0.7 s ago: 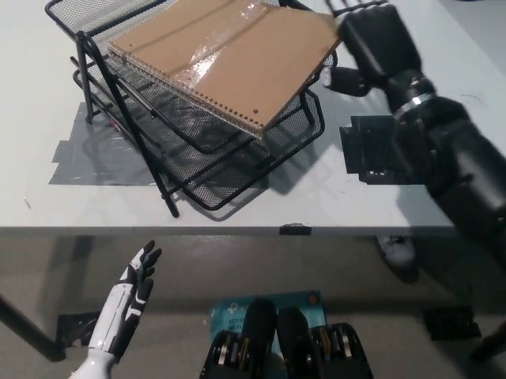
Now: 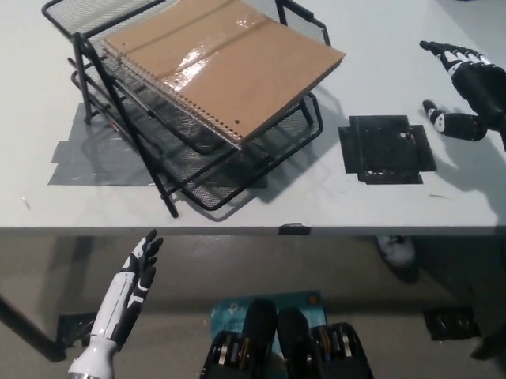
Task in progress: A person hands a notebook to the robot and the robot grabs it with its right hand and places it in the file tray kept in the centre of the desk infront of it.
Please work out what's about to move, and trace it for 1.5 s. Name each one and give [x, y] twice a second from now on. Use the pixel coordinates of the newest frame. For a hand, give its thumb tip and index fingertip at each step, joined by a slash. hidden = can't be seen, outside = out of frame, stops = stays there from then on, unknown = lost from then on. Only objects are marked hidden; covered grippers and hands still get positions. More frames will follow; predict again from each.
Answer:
left robot hand: [152, 267]/[155, 231] [153, 264]/[155, 229] [152, 266]/[155, 231] [151, 287]/[157, 252]
right robot hand: [426, 102]/[421, 44] [434, 168]/[438, 58] [326, 368]/[362, 228] [330, 355]/[368, 269]

